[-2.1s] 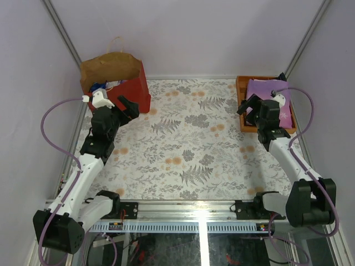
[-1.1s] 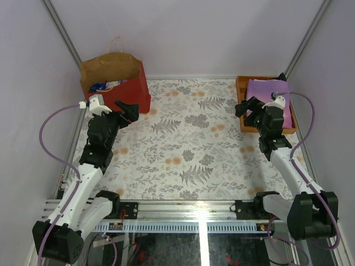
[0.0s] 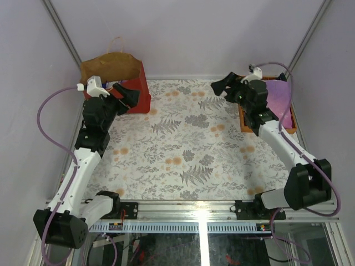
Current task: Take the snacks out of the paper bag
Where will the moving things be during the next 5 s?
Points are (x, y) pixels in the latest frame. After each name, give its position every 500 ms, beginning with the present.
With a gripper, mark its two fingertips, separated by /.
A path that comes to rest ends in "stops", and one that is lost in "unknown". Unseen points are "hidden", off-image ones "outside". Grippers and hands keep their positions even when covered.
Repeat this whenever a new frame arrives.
red paper bag: (115, 84) (115, 84) (115, 84) (115, 84) (115, 84) (118, 84) (139, 88) (159, 89) stops
purple snack packet: (115, 87) hidden hidden hidden (115, 87) (118, 87) (139, 90) (160, 92) stops
blue snack bag: (109, 89) hidden (109, 89) hidden (109, 89) (112, 89) (133, 91) (155, 93) stops
robot's left gripper: (126, 98)/(140, 90) (152, 99)/(162, 106) (140, 69)/(157, 72) (127, 70)/(144, 65) (135, 75)/(143, 74) (143, 73)/(143, 73) (177, 78)/(177, 78) (183, 72)/(202, 78) (108, 54)/(130, 51) (110, 72)/(128, 69) (113, 73)/(128, 71)
robot's right gripper: (212, 84)/(225, 89) (180, 75)/(195, 77) (188, 69)/(205, 71) (192, 66)/(210, 66) (192, 66)/(211, 66) (194, 82)/(212, 82) (202, 79)/(221, 79) (205, 76)/(223, 77) (197, 72)/(214, 73) (191, 62)/(207, 63) (190, 70)/(202, 71)

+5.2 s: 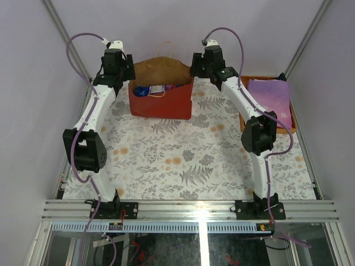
red paper bag: (161, 89) (164, 91) (168, 94) (171, 97) (171, 97) (170, 99) (171, 101) stops
purple snack packet: (161, 91) (165, 94) (169, 97) (172, 100) (172, 100) (171, 102) (172, 103) stops
blue snack bag: (157, 93) (160, 95) (164, 97) (168, 100) (168, 100) (167, 102) (168, 103) stops
robot's left gripper: (114, 74)/(128, 72) (127, 79)/(127, 79) (127, 77)/(127, 77) (123, 77)/(143, 77) (138, 82)/(145, 82) (134, 87)/(134, 87) (134, 84)/(134, 84) (128, 86)/(140, 86) (137, 87)/(144, 87) (141, 86)/(141, 86) (135, 74)/(135, 74)
robot's right gripper: (190, 71)/(200, 71) (188, 76)/(188, 76) (193, 83)/(193, 83) (199, 88)/(199, 88) (199, 88)/(199, 88) (199, 89)/(199, 89) (202, 92)/(202, 92) (201, 93)/(201, 93) (200, 92)/(200, 92) (200, 90)/(200, 90) (199, 89)/(199, 89)

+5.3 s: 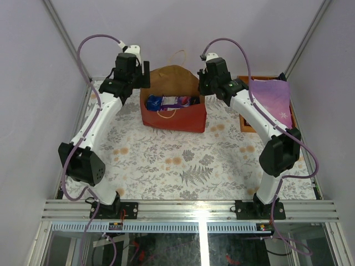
red paper bag: (173, 100) (173, 100) (172, 97) (171, 95) (172, 96) (172, 96) (172, 95) (172, 95) (172, 95) (169, 94) (156, 91)
purple snack packet: (174, 104) (174, 104) (173, 102) (170, 100) (170, 100) (171, 100) (171, 101) (171, 101) (171, 101) (170, 101) (157, 97)
blue snack bag: (169, 104) (169, 104) (169, 101) (168, 99) (169, 99) (169, 99) (170, 100) (170, 100) (170, 100) (168, 100) (157, 94)
robot's left gripper: (130, 79)/(146, 79) (139, 85)/(140, 85) (140, 84)/(140, 84) (144, 91)/(144, 91) (143, 79)/(143, 79) (129, 65)/(151, 64) (144, 56)/(160, 61) (154, 60)/(165, 64) (160, 53)/(161, 54) (156, 48)/(156, 48) (134, 46)/(134, 46)
robot's right gripper: (199, 88)/(199, 88) (199, 89)/(199, 89) (195, 83)/(195, 83) (197, 72)/(197, 72) (196, 73)/(196, 73) (196, 70)/(196, 70) (198, 72)/(198, 72) (197, 72)/(197, 72) (197, 72)/(197, 72) (195, 70)/(195, 70) (181, 63)/(198, 58)

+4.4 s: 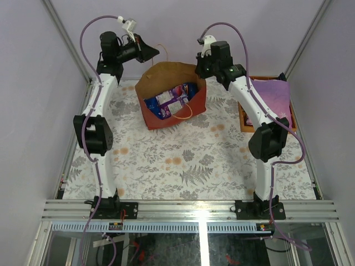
red paper bag: (171, 95) (158, 91) (144, 88) (141, 92) (151, 101) stops
purple snack packet: (172, 102) (159, 97) (146, 93) (143, 94) (152, 101) (152, 104) stops
blue snack bag: (170, 101) (159, 95) (148, 89) (147, 88) (156, 95) (157, 99) stops
robot's left gripper: (157, 49)/(157, 49) (136, 47)/(136, 47) (107, 45)/(107, 45) (127, 49)/(127, 49) (148, 71)/(148, 71) (154, 82)/(154, 82) (153, 84)/(153, 84) (151, 80)/(151, 80) stops
robot's right gripper: (195, 70)/(195, 70) (181, 64)/(197, 59) (182, 57)/(199, 51) (183, 66)/(200, 60) (177, 93)/(187, 92) (163, 104)/(170, 106) (154, 103)/(159, 104) (149, 99)/(154, 101) (179, 102)/(185, 106) (179, 108)/(184, 112) (174, 117)/(179, 120)

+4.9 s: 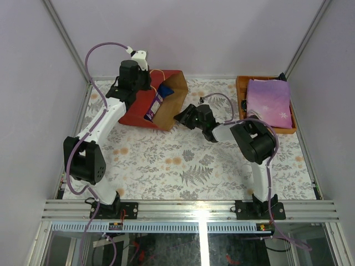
red paper bag: (153, 100) (154, 100) (157, 103) (153, 102) (142, 100) (138, 99) stops
purple snack packet: (153, 105) (153, 106) (161, 112) (161, 115) (151, 113) (146, 112) (146, 112) (146, 112) (144, 112) (148, 119) (177, 123)
blue snack bag: (157, 100) (158, 101) (164, 107) (164, 109) (153, 108) (148, 108) (148, 108) (148, 108) (146, 108) (147, 110) (148, 111)
robot's left gripper: (150, 79)/(150, 79) (155, 82)/(155, 82) (176, 98)/(176, 98) (169, 95)/(169, 95) (146, 91)/(146, 91) (148, 96)/(148, 96) (143, 98)/(143, 98) stops
robot's right gripper: (175, 117)/(180, 120) (173, 114)/(173, 114) (182, 123)/(182, 123) (173, 116)/(173, 116) (158, 115)/(158, 115) (171, 120)/(179, 125) (156, 107)/(163, 111) (152, 110)/(159, 115) (151, 110)/(152, 111) (158, 119)/(158, 119) (185, 118)/(185, 118)

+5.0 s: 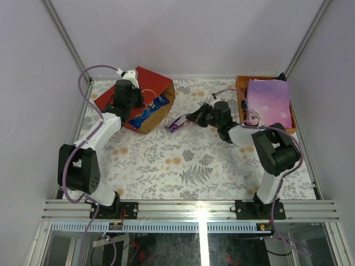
purple snack packet: (179, 123) (203, 116) (203, 106) (208, 104) (215, 103) (217, 103) (220, 98) (224, 92) stops
robot's right gripper: (187, 117)/(187, 117) (209, 108)/(209, 108) (210, 97)/(210, 97) (212, 93)/(212, 93) (222, 78)/(235, 83) (200, 99)/(216, 101) (206, 97)/(221, 99) (212, 86)/(226, 93) (213, 81)/(226, 90) (199, 76)/(213, 81) (174, 96)/(184, 96)

